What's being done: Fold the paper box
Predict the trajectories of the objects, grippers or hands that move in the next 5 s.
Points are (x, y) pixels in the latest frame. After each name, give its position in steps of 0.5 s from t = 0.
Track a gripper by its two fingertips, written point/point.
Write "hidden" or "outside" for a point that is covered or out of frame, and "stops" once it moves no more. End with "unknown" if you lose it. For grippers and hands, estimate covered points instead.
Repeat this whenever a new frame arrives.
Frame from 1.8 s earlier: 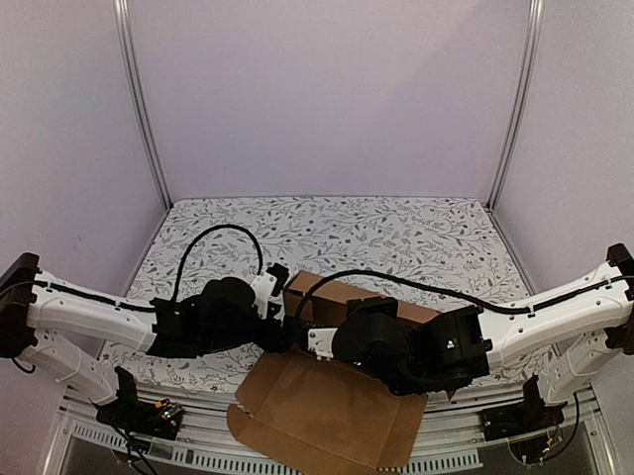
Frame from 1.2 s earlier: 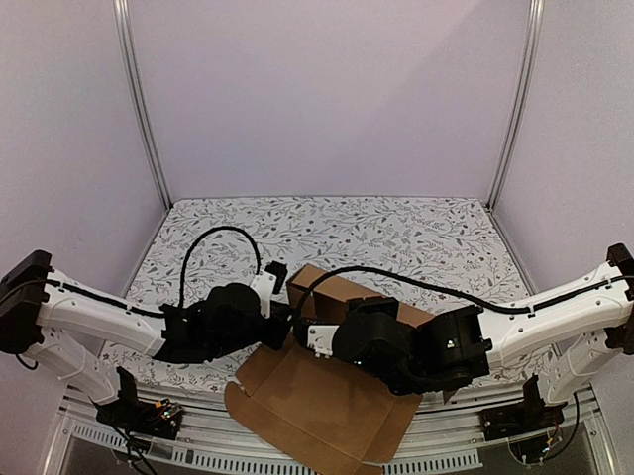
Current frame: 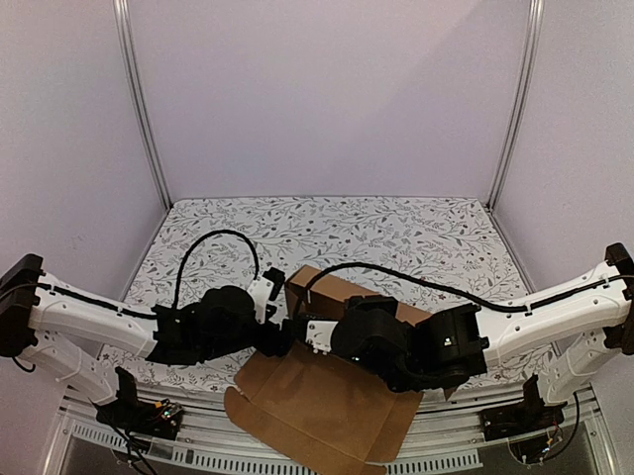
robot's left gripper: (276, 309)/(303, 325) (273, 311)/(297, 325) (267, 303)/(290, 314) (277, 311)/(300, 325) (284, 307)/(305, 324) (288, 310)/(304, 326) (292, 309)/(309, 324) (292, 308)/(311, 324) (292, 307)/(312, 321) (295, 313)/(308, 322) (295, 315)/(307, 324)

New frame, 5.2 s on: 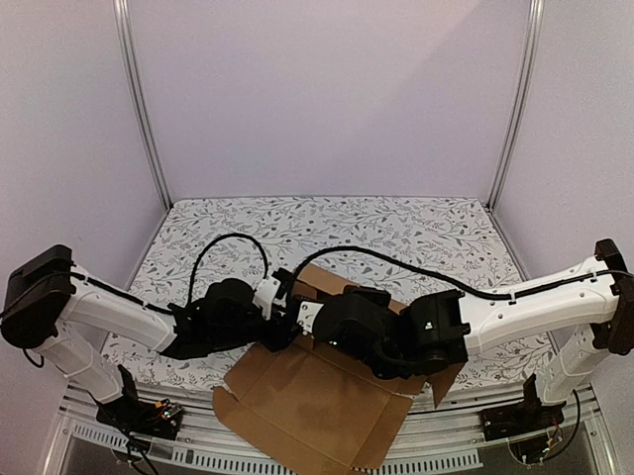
brown cardboard box: (335, 363) (336, 363) (334, 364) (333, 366) (337, 361) (345, 339) (338, 328) (336, 337) (335, 342) stops
robot's left gripper: (293, 314)/(308, 324) (297, 308)/(311, 318) (302, 298)/(316, 308) (309, 299)/(310, 300) (317, 292)/(318, 292) (327, 260)/(327, 261) (324, 259)/(324, 260) (324, 273)/(325, 274) (322, 274)/(324, 276) (321, 275)/(326, 280) (322, 273)/(329, 280)
robot's right gripper: (341, 299)/(341, 299) (342, 302)/(342, 302) (343, 306)/(343, 306) (341, 306)/(342, 305) (320, 328)/(336, 283) (334, 262)/(363, 218) (343, 236)/(372, 213) (338, 222)/(338, 222) (325, 231)/(325, 231) (323, 242)/(323, 242) (320, 244)/(320, 244)

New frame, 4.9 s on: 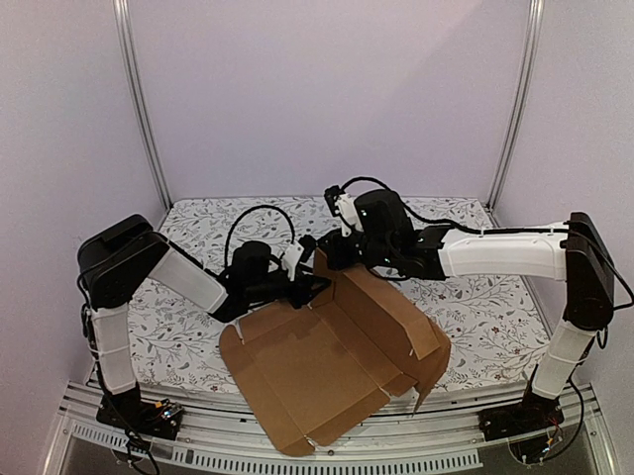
brown cardboard box: (335, 345) (336, 347) (334, 350) (335, 350) (337, 350) (335, 349) (331, 343) (331, 327) (326, 315) (324, 314) (320, 317)
robot's left gripper: (322, 274)/(329, 281) (321, 273)/(328, 281) (319, 277)/(326, 284) (328, 279)/(329, 280) (329, 271)/(335, 277) (332, 269)/(334, 271) (333, 270)/(333, 271) (322, 261)/(322, 262) (298, 247)/(298, 247) (279, 247)/(280, 248) (268, 255)/(268, 255)
robot's right gripper: (321, 243)/(321, 243) (317, 249)/(317, 249) (313, 256)/(313, 256) (315, 256)/(315, 256) (316, 258)/(316, 258) (318, 261)/(318, 261) (318, 262)/(318, 262) (338, 254)/(345, 250) (371, 249)/(409, 228) (402, 238)/(436, 219) (414, 224)/(414, 224)

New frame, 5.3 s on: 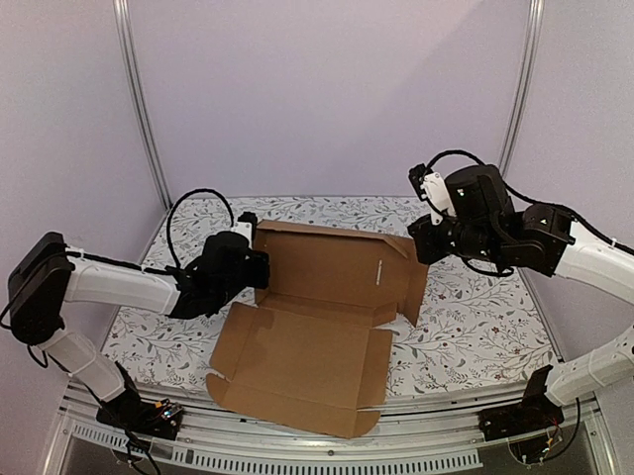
brown cardboard box: (317, 320) (318, 318) (321, 319) (323, 317) (321, 315) (320, 301) (319, 294) (317, 287) (319, 290) (321, 294) (315, 287)
robot's left gripper: (262, 255)/(263, 255) (260, 253)/(261, 253) (263, 258)/(263, 259) (264, 260)/(265, 260) (264, 259)/(265, 258) (260, 254)/(260, 254) (265, 251)/(266, 251) (267, 253)/(267, 253) (267, 249)/(268, 249) (266, 247)/(266, 247) (265, 240)/(265, 239)
robot's right gripper: (411, 229)/(411, 229) (391, 240)/(391, 240) (370, 233)/(370, 233) (363, 227)/(363, 227) (388, 238)/(388, 238) (418, 281)/(418, 281) (418, 272)/(418, 272) (392, 249)/(392, 249) (384, 251)/(384, 251) (385, 272)/(385, 272) (406, 281)/(407, 280)

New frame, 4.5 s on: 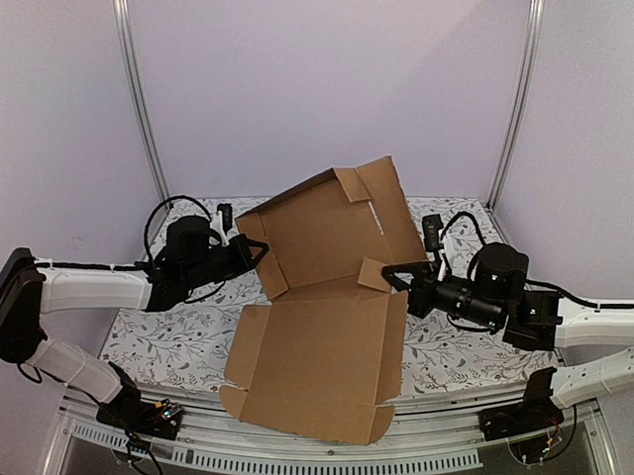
brown cardboard box: (322, 295) (315, 288) (309, 282) (302, 280) (297, 272) (307, 273) (317, 275) (312, 279) (299, 283) (297, 286) (295, 289)
robot's left gripper: (265, 247)/(266, 246) (265, 240)/(265, 240) (262, 237)/(263, 237) (244, 227)/(244, 227) (226, 225)/(227, 224) (233, 231)/(234, 230) (249, 236)/(249, 235) (257, 236)/(258, 236) (255, 234)/(255, 234) (247, 224)/(248, 224) (244, 225)/(244, 225)
robot's right gripper: (384, 271)/(384, 271) (403, 281)/(404, 281) (440, 265)/(451, 255) (425, 265)/(428, 259) (372, 279)/(373, 279) (382, 299)/(382, 299) (398, 300)/(398, 300) (400, 296)/(405, 289) (423, 262)/(432, 240) (411, 231)/(428, 207) (369, 231)/(389, 204)

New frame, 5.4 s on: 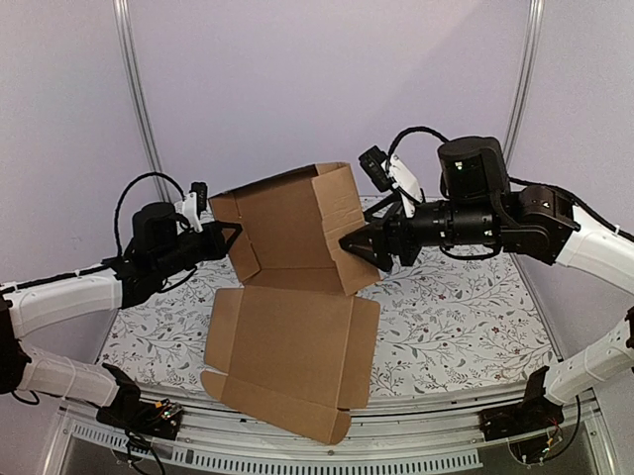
brown cardboard box: (293, 292) (295, 292) (296, 293) (299, 289) (296, 285) (300, 301) (305, 315) (312, 324) (322, 333) (328, 336) (330, 336)
robot's left gripper: (239, 228)/(240, 228) (233, 234)/(234, 233) (229, 235)/(229, 235) (225, 233)/(226, 233) (222, 230)/(223, 230) (225, 245)/(226, 245) (238, 267)/(239, 267) (243, 279)/(244, 279) (248, 296)/(249, 297) (252, 304)/(253, 304) (258, 306)/(259, 306)
robot's right gripper: (342, 243)/(363, 218) (328, 243)/(354, 221) (327, 237)/(358, 218) (339, 228)/(359, 219) (338, 228)/(365, 216) (342, 255)/(370, 241) (348, 262)/(375, 251) (345, 275)/(372, 265) (348, 286)/(375, 276) (353, 286)/(369, 280) (350, 289)/(376, 278)

